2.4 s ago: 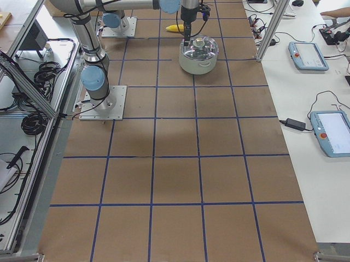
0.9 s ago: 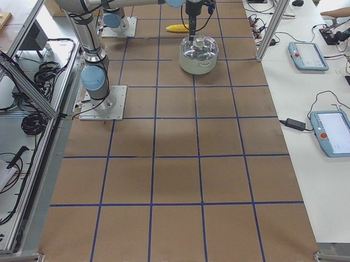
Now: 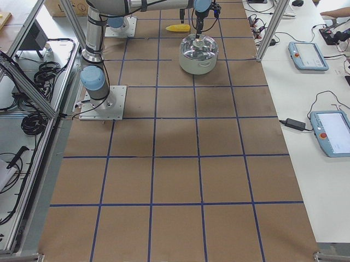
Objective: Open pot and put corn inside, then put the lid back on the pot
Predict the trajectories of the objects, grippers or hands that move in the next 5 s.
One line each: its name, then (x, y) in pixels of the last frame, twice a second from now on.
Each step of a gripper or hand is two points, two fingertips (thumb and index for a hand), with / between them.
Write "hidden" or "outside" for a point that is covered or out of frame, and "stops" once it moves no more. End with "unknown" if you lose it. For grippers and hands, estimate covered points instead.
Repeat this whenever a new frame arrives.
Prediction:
glass pot lid: (199, 47) (199, 47) (200, 47) (200, 47) (210, 53) (217, 65) (221, 85) (220, 93) (218, 96) stops
yellow corn cob: (178, 28) (178, 28) (178, 28) (178, 28) (178, 28) (178, 26) (177, 20) (180, 19) (183, 20) (189, 26) (198, 36)
robot's left gripper: (184, 18)/(183, 25) (183, 24)/(182, 31) (184, 24)/(182, 31) (184, 24)/(183, 30) (184, 25)/(184, 30) (184, 26)/(184, 29) (183, 19)/(183, 20) (184, 11)/(185, 12) (189, 17)/(189, 18) (198, 30)/(198, 31) (209, 37)/(210, 38)
robot's right gripper: (197, 31)/(197, 39) (199, 36)/(199, 44) (199, 39)/(199, 45) (202, 38)/(202, 43) (207, 32)/(208, 37) (221, 62)/(223, 69) (224, 83)/(226, 89) (220, 91)/(223, 97) stops

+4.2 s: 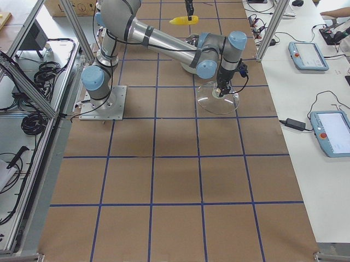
glass pot lid: (218, 98) (218, 98) (218, 98) (218, 98) (220, 93) (216, 80) (210, 65) (204, 49) (203, 44) stops
yellow corn cob: (184, 20) (193, 30) (201, 39) hidden hidden hidden hidden (200, 52) stops
robot's left gripper: (191, 22)/(192, 23) (203, 33)/(204, 34) (211, 38)/(212, 40) (210, 37)/(213, 43) (210, 31)/(211, 40) (209, 15)/(208, 22) outside/(195, 5) outside/(190, 0) outside outside/(189, 1) outside/(184, 3)
robot's right gripper: (219, 90)/(221, 97) (219, 90)/(221, 97) (219, 90)/(221, 97) (219, 90)/(221, 97) (221, 87)/(223, 94) (221, 66)/(223, 72) (211, 39)/(212, 44) (202, 35)/(203, 40) (202, 37)/(203, 42) stops

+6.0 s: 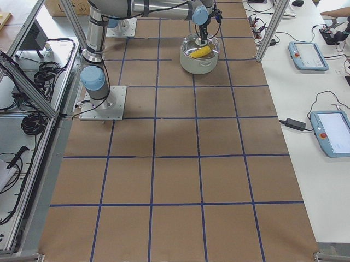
robot's right gripper: (201, 39)/(202, 44) (201, 40)/(202, 45) (200, 40)/(202, 45) (200, 39)/(201, 44) (200, 40)/(202, 45) (200, 39)/(202, 45) (203, 37)/(205, 45) (208, 39)/(210, 47) (208, 39)/(210, 47) (209, 35)/(212, 42) (191, 36)/(196, 47)

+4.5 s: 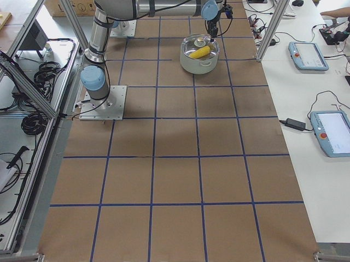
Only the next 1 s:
human hand: (323, 15)/(320, 14) (323, 10)/(319, 10) (324, 3)/(317, 6)
robot's right gripper: (209, 34)/(212, 42) (193, 36)/(198, 47) (184, 35)/(188, 46)

